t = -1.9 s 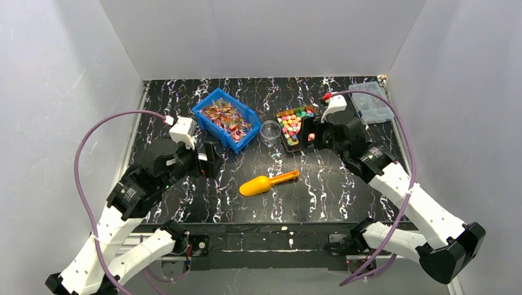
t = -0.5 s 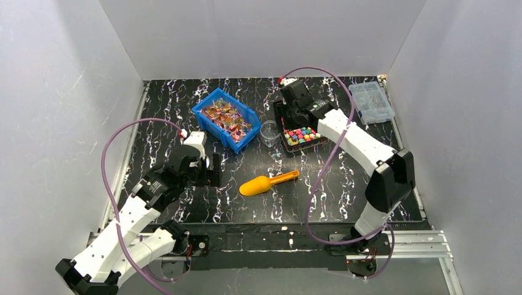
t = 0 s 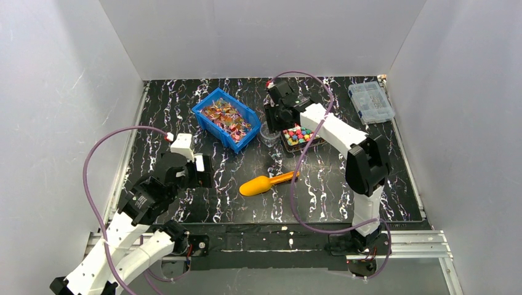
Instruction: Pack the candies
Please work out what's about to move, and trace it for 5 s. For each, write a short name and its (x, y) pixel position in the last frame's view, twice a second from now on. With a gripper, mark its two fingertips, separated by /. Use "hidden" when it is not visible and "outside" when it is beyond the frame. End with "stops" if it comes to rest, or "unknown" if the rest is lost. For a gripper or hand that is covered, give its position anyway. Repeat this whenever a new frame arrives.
robot's right gripper: (270, 131)/(281, 128) (259, 132)/(269, 129) (259, 133)/(265, 131) (261, 133)/(261, 133) (258, 133)/(258, 133) (259, 153)/(259, 153) (261, 192)/(261, 192) (264, 210)/(264, 210) (259, 207)/(259, 207) (250, 200)/(250, 200) (244, 195)/(248, 193)

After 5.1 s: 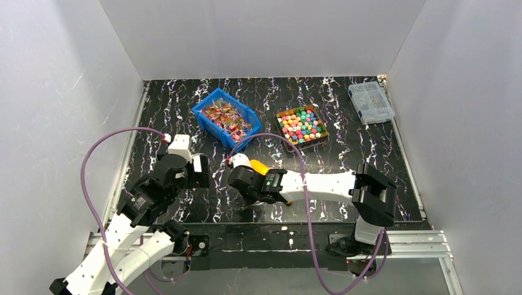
orange plastic scoop: (269, 180) (269, 180) (269, 180) (269, 180) (271, 180) (275, 181) (290, 185) (304, 190) (309, 192) stops
robot's right gripper: (246, 195)/(248, 194) (248, 185)/(257, 180) (275, 178)/(289, 172) (278, 190)/(294, 184) (273, 191)/(287, 185) (278, 191)/(284, 189) (297, 197)/(303, 195) (311, 205)/(318, 204) (302, 192)/(317, 190) (274, 160)/(292, 155) (253, 132)/(270, 125)

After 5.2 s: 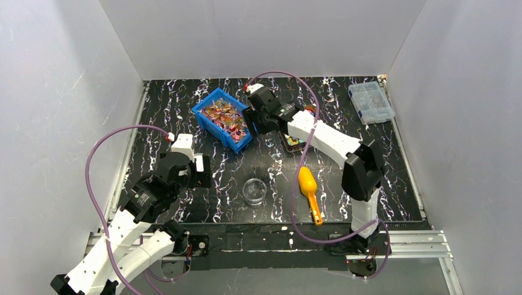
blue bin of wrapped candies: (226, 120) (226, 120) (227, 120) (230, 122) (234, 126) (237, 127) stops
robot's right gripper: (253, 131)/(269, 124) (243, 120)/(258, 111) (240, 110)/(252, 103) (242, 110)/(248, 107) (246, 113)/(247, 111) (258, 121)/(260, 120) (259, 123)/(261, 122) (252, 121)/(262, 117) (260, 106)/(273, 103) (278, 120)/(290, 118) (280, 130)/(289, 128)

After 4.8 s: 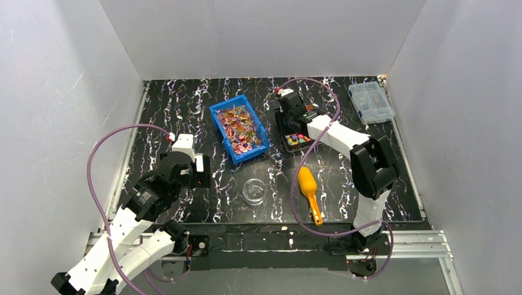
orange plastic scoop: (309, 192) (309, 192) (309, 192) (309, 192) (309, 192) (309, 192) (309, 192) (309, 192) (309, 192) (308, 190) (304, 182)
tray of colourful round candies: (302, 128) (302, 128) (301, 129) (293, 132) stops
robot's left gripper: (185, 169)/(210, 172) (185, 169)/(210, 172) (185, 169)/(210, 172) (185, 169)/(210, 172) (185, 169)/(210, 172) (186, 169)/(212, 173) (187, 169)/(212, 173) (188, 170)/(213, 174) (188, 169)/(213, 174) (190, 170)/(214, 175) (198, 172)/(220, 179)
robot's right gripper: (280, 130)/(289, 128) (281, 136)/(286, 135) (282, 136)/(282, 136) (274, 139)/(274, 139) (270, 137)/(277, 136) (281, 136)/(293, 134) (303, 163)/(318, 160) (309, 197)/(325, 194) (310, 212)/(326, 209) (310, 215)/(322, 213) (312, 210)/(319, 209)

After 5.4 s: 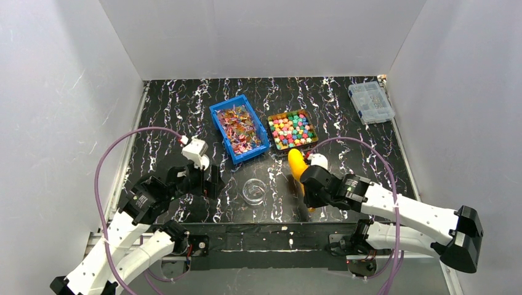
orange plastic scoop: (301, 177) (276, 171) (257, 185) (253, 199) (253, 209) (253, 212) (252, 213) (253, 215) (255, 216) (256, 209) (254, 197)
robot's left gripper: (203, 175)/(225, 184) (214, 177)/(230, 194) (213, 175)/(224, 204) (215, 177)/(223, 209) (217, 180)/(223, 213) (222, 184)/(225, 210) (225, 189)/(226, 204) (226, 198)/(226, 199) (226, 197)/(226, 198) (226, 195)/(226, 196) (225, 188)/(225, 188)
robot's right gripper: (306, 200)/(312, 199) (285, 197)/(290, 194) (275, 210)/(278, 207) (278, 223)/(278, 219) (282, 232)/(281, 228) (282, 233)/(280, 229) (282, 233)/(280, 229) (283, 235)/(281, 231) (285, 233)/(280, 219) (279, 214)/(279, 192) (273, 196)/(278, 174)

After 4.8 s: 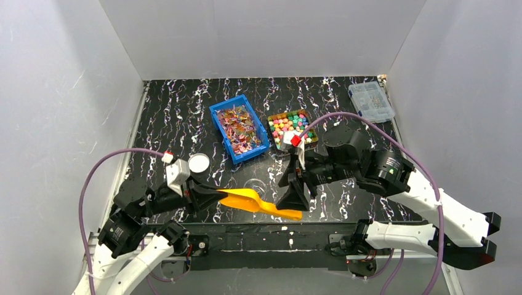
orange plastic scoop: (256, 203) (254, 198) (254, 199) (254, 202) (254, 203) (254, 203) (255, 201) (258, 186) (263, 167) (267, 159) (267, 158)
robot's left gripper: (226, 192)/(226, 192) (224, 189)/(224, 189) (225, 194)/(226, 194) (227, 199)/(227, 199) (227, 202)/(227, 202) (227, 203)/(227, 203) (227, 205)/(227, 205) (222, 203)/(230, 204) (208, 178)/(226, 181) (211, 157)/(231, 157) (215, 138)/(228, 133)
robot's right gripper: (276, 206)/(279, 185) (275, 192)/(280, 169) (270, 197)/(272, 171) (263, 215)/(262, 189) (261, 208)/(262, 189) (260, 209)/(260, 196) (259, 209)/(260, 200) (261, 203)/(262, 194) (264, 186)/(267, 177) (270, 166)/(274, 159) (269, 163)/(274, 156)

